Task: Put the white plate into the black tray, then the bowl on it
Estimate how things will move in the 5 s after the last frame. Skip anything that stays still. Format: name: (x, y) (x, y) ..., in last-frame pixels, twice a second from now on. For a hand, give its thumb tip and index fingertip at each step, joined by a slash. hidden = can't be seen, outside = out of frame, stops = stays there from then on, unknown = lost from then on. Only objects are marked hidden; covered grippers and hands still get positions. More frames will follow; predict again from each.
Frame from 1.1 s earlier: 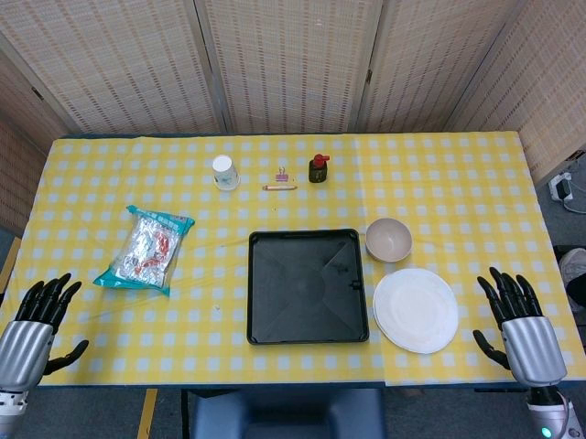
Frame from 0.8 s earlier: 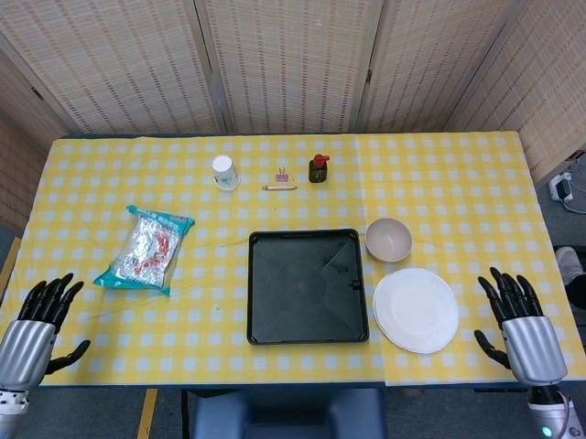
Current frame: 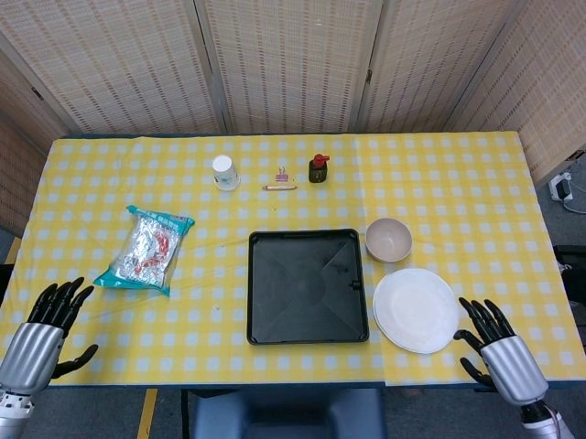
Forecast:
white plate: (416, 310) (416, 310) (416, 310) (416, 310) (415, 310) (415, 310) (415, 313) (378, 274) (322, 273) (299, 271) (298, 274)
left robot hand: (97, 346)/(93, 287) (98, 347)/(94, 287) (91, 347)/(84, 286) (88, 346)/(81, 286) (85, 346)/(77, 286) (83, 345)/(74, 286) (84, 345)/(75, 285) (79, 341)/(68, 281) (71, 337)/(57, 276) stops
right robot hand: (461, 359)/(455, 338) (451, 368)/(445, 347) (429, 360)/(425, 340) (421, 357)/(418, 341) (421, 351)/(419, 341) (425, 345)/(423, 337) (430, 335)/(428, 328) (399, 300)/(396, 294) (346, 299)/(337, 286) (325, 296)/(313, 284) (327, 307)/(307, 279)

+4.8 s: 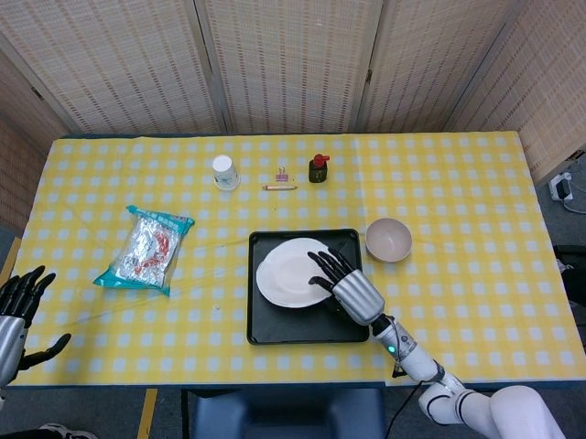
beige bowl: (388, 240) (388, 240) (388, 240) (388, 240) (387, 239) (380, 237) (349, 243) (307, 258) (301, 266) (294, 268) (293, 269)
left robot hand: (70, 335)/(55, 274) (70, 335)/(56, 274) (73, 337)/(60, 275) (79, 335)/(67, 275) (77, 334)/(65, 274) (77, 334)/(64, 274) (76, 333)/(63, 274) (66, 332)/(49, 272) stops
right robot hand: (325, 300)/(309, 283) (331, 316)/(304, 274) (362, 295)/(355, 253) (407, 269)/(402, 250) (396, 263)/(395, 251) (384, 261)/(385, 258) (358, 267)/(359, 265) (318, 281)/(318, 278) (313, 287)/(313, 284) (314, 289)/(307, 281) (321, 286)/(303, 262)

